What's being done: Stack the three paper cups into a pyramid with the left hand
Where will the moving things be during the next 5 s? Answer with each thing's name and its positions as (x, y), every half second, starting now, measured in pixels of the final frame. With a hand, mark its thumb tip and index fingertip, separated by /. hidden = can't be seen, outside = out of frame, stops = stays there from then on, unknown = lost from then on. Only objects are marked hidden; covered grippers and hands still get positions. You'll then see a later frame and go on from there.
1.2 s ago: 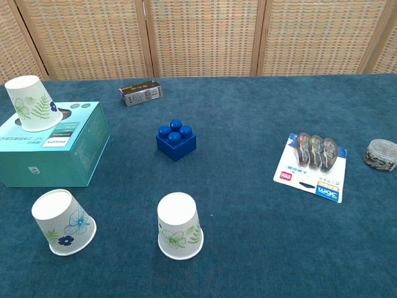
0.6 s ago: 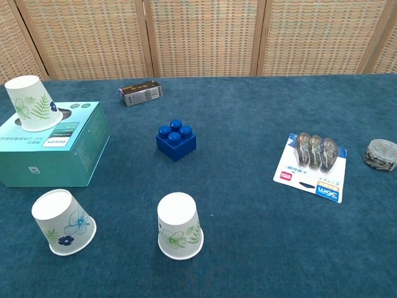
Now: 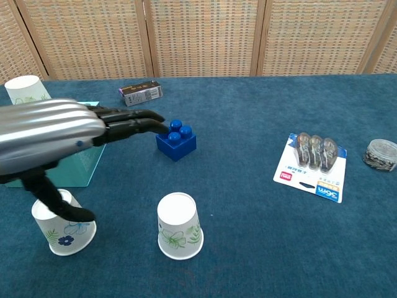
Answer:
white paper cup with green flower print: (180, 226) (180, 226) (178, 227) (163, 220) (131, 212) (108, 219) (106, 223) (115, 225) (112, 228) stops
silver and black robot hand: (94, 217)/(168, 130) (139, 231)/(199, 175) (151, 239)/(195, 199) (144, 229)/(176, 196) (111, 220)/(142, 186) (88, 226)/(119, 193) (81, 231)/(119, 189) (71, 222)/(140, 145) (64, 152)/(111, 63) (34, 89)/(48, 12) (23, 102)/(50, 49)

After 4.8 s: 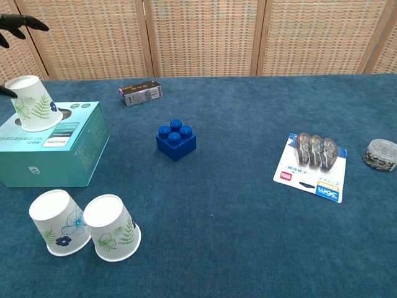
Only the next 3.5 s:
white paper cup with fern print: (33, 104) (34, 103) (38, 95) (57, 118) (64, 162) (69, 182) (69, 186) (68, 188)
silver and black robot hand: (17, 96)/(48, 29) (30, 108)/(51, 72) (34, 100)/(47, 70) (45, 126)/(71, 89) (48, 174)/(83, 133) (53, 196)/(89, 155) (46, 193)/(90, 142) (25, 174)/(88, 90)

